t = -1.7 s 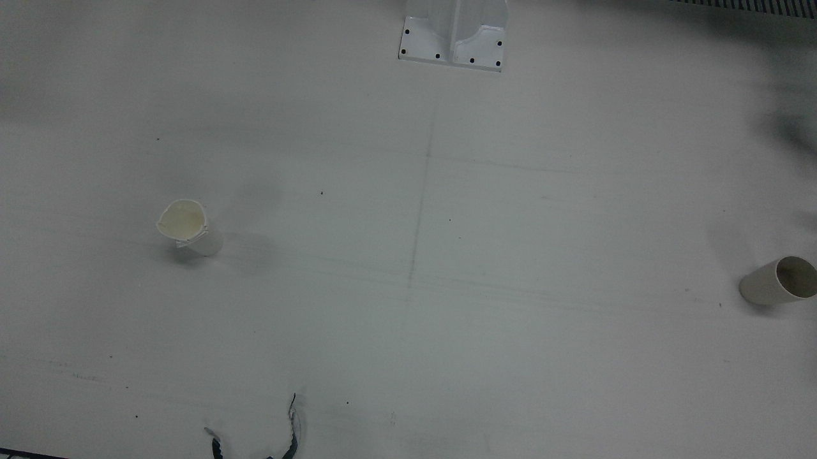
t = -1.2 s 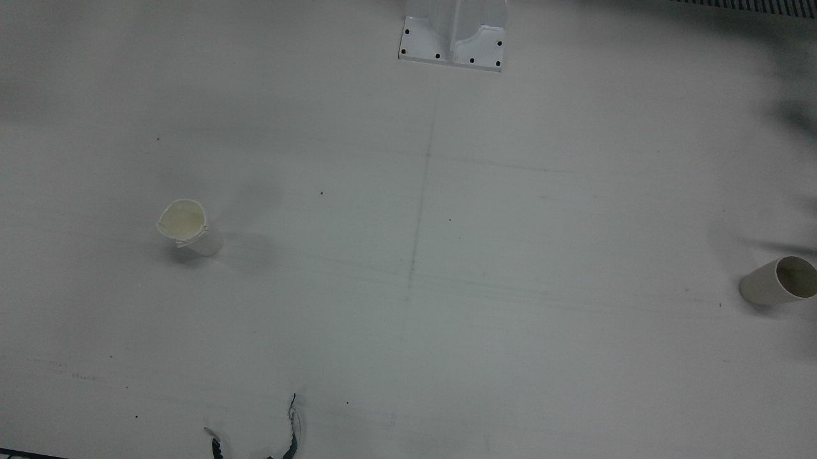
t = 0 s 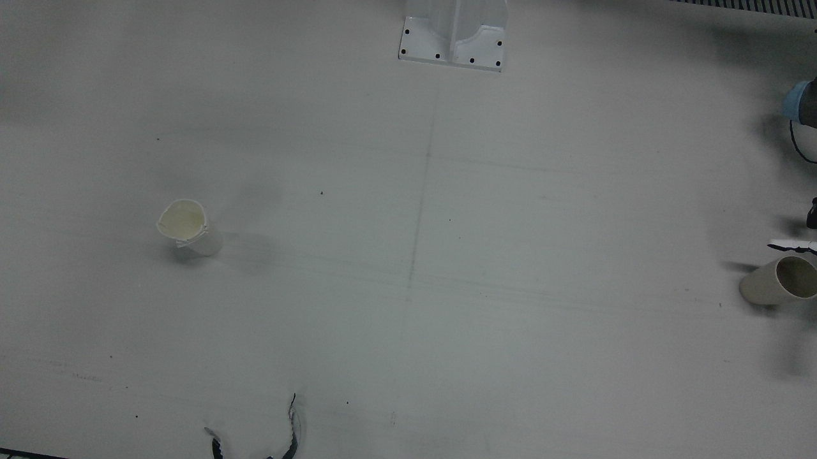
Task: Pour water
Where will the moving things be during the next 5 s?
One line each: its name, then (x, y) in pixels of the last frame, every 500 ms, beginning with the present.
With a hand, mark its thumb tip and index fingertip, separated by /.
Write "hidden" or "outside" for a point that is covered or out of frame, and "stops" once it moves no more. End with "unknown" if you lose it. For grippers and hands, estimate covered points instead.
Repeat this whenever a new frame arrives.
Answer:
tall beige cup: (779, 282) (779, 282) (777, 281) (773, 278) (771, 277) (772, 279) (775, 277) (779, 274) (784, 264) (789, 255) (791, 249)
right robot hand: (768, 244)/(816, 353) (762, 244)/(815, 355) (755, 245)/(812, 356) (751, 249)/(805, 357) (749, 253)/(790, 343) (753, 257)/(766, 310) (754, 256)/(764, 297) (756, 254)/(769, 289) (762, 242)/(776, 280) (767, 231)/(783, 270) (769, 225)/(786, 265)

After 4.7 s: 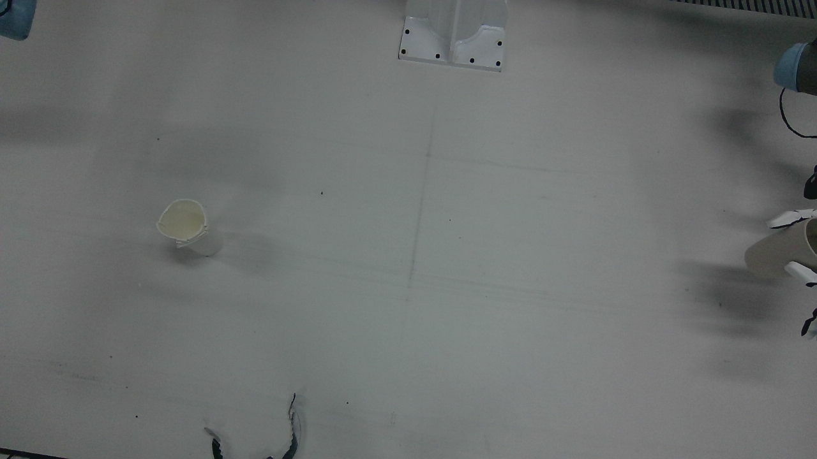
tall beige cup: (792, 250) (790, 249) (789, 248) (788, 247) (790, 247) (793, 246) (796, 246) (802, 243) (809, 241) stops
left robot hand: outside outside outside (61, 156)/(25, 280) (97, 159)/(41, 276) (135, 163)/(58, 270) (171, 167)/(73, 265) (169, 172)/(64, 260) (168, 176)/(55, 255) (166, 181)/(46, 250) (184, 191)/(69, 258)

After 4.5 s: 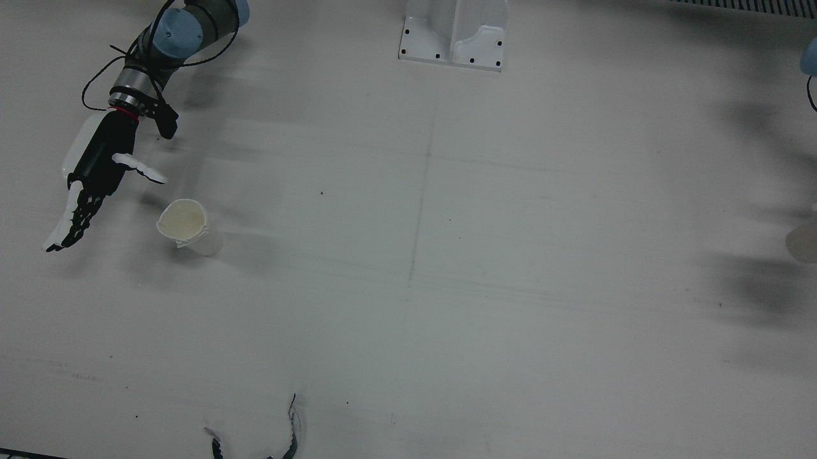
white paper cup: (189, 227) (189, 227) (189, 227) (187, 228) (187, 228) (188, 228) (188, 223) (179, 216) (154, 211) (118, 202) (101, 192)
tall beige cup: (816, 238) (815, 240) (815, 242) (815, 242) (816, 242) (816, 242) (816, 242) (816, 242) (808, 238) (767, 225) (689, 210)
left robot hand: (166, 181)/(46, 250) (184, 191)/(69, 258) (202, 200)/(91, 267) (209, 207)/(101, 269) (217, 209)/(123, 270) (229, 205)/(162, 269) (233, 205)/(190, 255) (223, 207)/(192, 234) (203, 208)/(163, 222) (175, 203)/(127, 214) (165, 194)/(111, 204)
right robot hand: outside outside (809, 212)/(816, 256) (810, 212)/(816, 257) (811, 213)/(816, 258) (812, 213)/(816, 258) outside outside outside (724, 190)/(724, 229) (676, 182)/(663, 219)

